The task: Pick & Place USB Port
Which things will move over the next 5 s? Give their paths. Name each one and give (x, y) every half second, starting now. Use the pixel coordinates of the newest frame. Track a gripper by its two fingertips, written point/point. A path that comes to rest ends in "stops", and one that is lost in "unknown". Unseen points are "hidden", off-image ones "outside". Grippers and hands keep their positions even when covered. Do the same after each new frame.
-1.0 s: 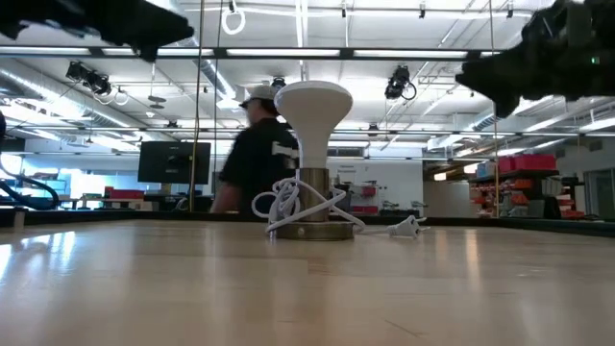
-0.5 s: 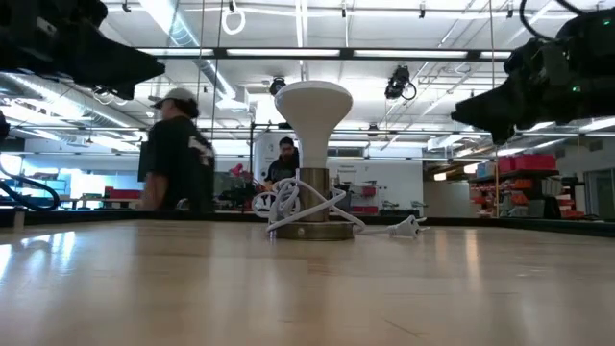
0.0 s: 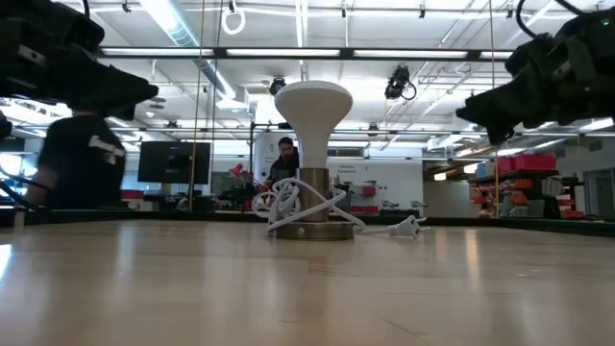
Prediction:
robot's left gripper: (156, 92)/(146, 86) (160, 98)/(151, 93) (161, 66)/(151, 58) (142, 23)/(129, 13) (140, 58)/(128, 50) (148, 76)/(136, 68) (154, 71)/(144, 63) (154, 76)/(143, 69) (161, 80)/(152, 73) (160, 78)/(151, 71) (164, 82)/(156, 76)
robot's right gripper: (465, 104)/(457, 114) (458, 120)/(453, 128) (462, 64)/(455, 74) (481, 47)/(473, 58) (485, 87)/(478, 97) (485, 90)/(478, 100) (486, 96)/(479, 106) stops

